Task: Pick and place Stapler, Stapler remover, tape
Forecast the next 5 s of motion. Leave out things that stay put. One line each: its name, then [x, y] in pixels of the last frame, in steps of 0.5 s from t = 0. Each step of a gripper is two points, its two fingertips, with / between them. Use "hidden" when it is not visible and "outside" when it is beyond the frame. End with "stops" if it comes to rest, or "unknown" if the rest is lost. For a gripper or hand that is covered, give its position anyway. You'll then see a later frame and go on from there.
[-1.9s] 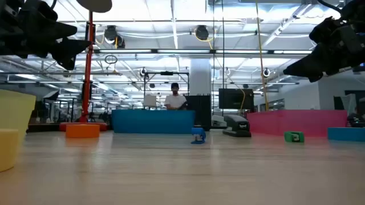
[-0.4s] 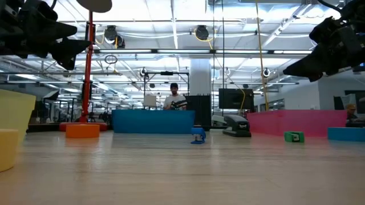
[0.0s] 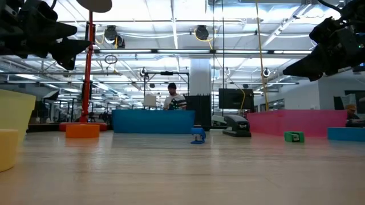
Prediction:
robot's left gripper: [90, 41]/[77, 28] [91, 40]/[79, 28] [88, 9]/outside outside outside [85, 1]/outside [85, 1]/outside [86, 3]/outside [89, 10]/outside stops
robot's right gripper: [285, 72]/[284, 74] [285, 71]/[284, 74] [279, 41]/[278, 46] [278, 36]/[277, 41] [259, 26]/[258, 30] [231, 46]/[231, 46] [233, 80]/[233, 80] [228, 80]/[233, 83] [221, 90]/[234, 97] [222, 103]/[234, 108] [225, 107]/[239, 112]

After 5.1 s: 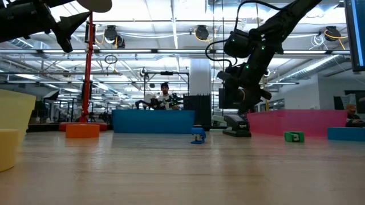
black stapler: [237, 126] [237, 126] [238, 126] [235, 120] [223, 84] [210, 43] [207, 36] [224, 45] [245, 52] [259, 69] [250, 74]
robot's left gripper: [89, 10]/outside [91, 17]/outside [91, 17]/[85, 0] [91, 17]/[85, 0] [91, 18]/[85, 1] [101, 26]/[97, 8] [131, 1]/outside outside [200, 10]/outside [219, 24]/[225, 4] [219, 53]/[227, 39]
robot's right gripper: [224, 109]/[238, 114] [222, 117]/[236, 121] [222, 124]/[236, 128] [220, 119]/[226, 121] [217, 76]/[222, 81] [201, 29]/[204, 36] [193, 14]/[194, 22] [208, 30]/[206, 39] [227, 36]/[223, 45] [238, 62]/[234, 69] [228, 65]/[223, 72]

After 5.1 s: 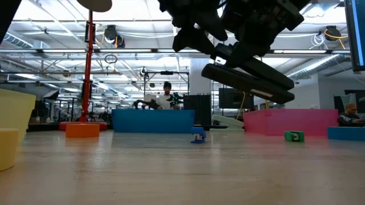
black stapler: [249, 75] [246, 73] [242, 69] [233, 68] [182, 64] [100, 41] hidden hidden hidden hidden hidden
robot's left gripper: [219, 55]/[227, 41] [218, 59]/[226, 46] [218, 57]/[224, 47] [217, 56]/[222, 47] [173, 51]/[178, 43] [86, 16]/[94, 9] outside outside outside outside outside
robot's right gripper: [228, 65]/[223, 72] [224, 59]/[219, 67] [220, 53]/[215, 62] [226, 52]/[218, 67] [233, 65]/[225, 81] [232, 70]/[225, 83] [232, 70]/[225, 83] [231, 70]/[224, 83] [231, 70]/[224, 83] [223, 66]/[218, 79] [223, 66]/[218, 79]

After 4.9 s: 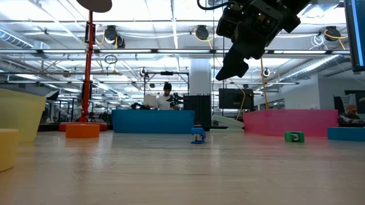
robot's left gripper: outside outside [37, 0]/outside [84, 25]/[94, 22] [100, 33]/[109, 31] [116, 37]/[123, 34] [126, 43]/[133, 40] [154, 74]/[160, 69] [168, 78]/[173, 71] [168, 77]/[174, 70] [171, 76]/[176, 69]
robot's right gripper: [223, 66]/[218, 79] [223, 65]/[218, 79] [243, 81]/[237, 93] [250, 86]/[245, 97] [276, 100]/[271, 109] [283, 103]/[277, 111] [258, 92]/[256, 95] [227, 66]/[229, 70] [217, 85]/[220, 84] [226, 110]/[226, 105] [224, 111]/[223, 107]

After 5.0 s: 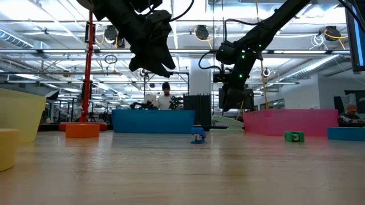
mint green stapler: [228, 124] [228, 124] [228, 122] [226, 107] [232, 71] [233, 50] [220, 40] [212, 52] [207, 62] [204, 66] [201, 65]
robot's left gripper: [171, 76]/[176, 69] [171, 76]/[177, 68] [171, 75]/[177, 68] [172, 75]/[177, 66] [173, 69]/[178, 58] [184, 39]/[188, 19] outside [190, 3]/outside [187, 29]/[190, 11] [196, 40]/[201, 24] [190, 50]/[195, 34]
robot's right gripper: [224, 111]/[223, 107] [222, 123]/[221, 119] [224, 125]/[224, 123] [217, 106]/[217, 104] [231, 72]/[229, 72] [226, 46]/[222, 49] [219, 44]/[214, 50] [208, 58]/[202, 63] [201, 59]/[196, 65] [195, 61]/[191, 67] [197, 62]/[193, 68]

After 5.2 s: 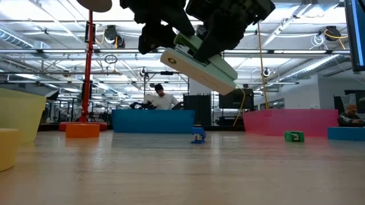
mint green stapler: [200, 64] [190, 68] [160, 62] [85, 47] [29, 43] hidden hidden hidden hidden hidden hidden
robot's left gripper: [190, 51]/[196, 36] [190, 51]/[194, 41] [162, 49]/[166, 39] [79, 33]/[87, 26] outside outside outside outside outside outside [50, 38]/[64, 34]
robot's right gripper: [195, 60]/[191, 66] [194, 58]/[189, 65] [203, 65]/[195, 74] [213, 77]/[207, 85] [209, 78]/[204, 86] [197, 72]/[194, 80] [196, 72]/[194, 81] [196, 72]/[194, 81] [196, 72]/[195, 81] [204, 64]/[202, 74] [231, 52]/[226, 61]

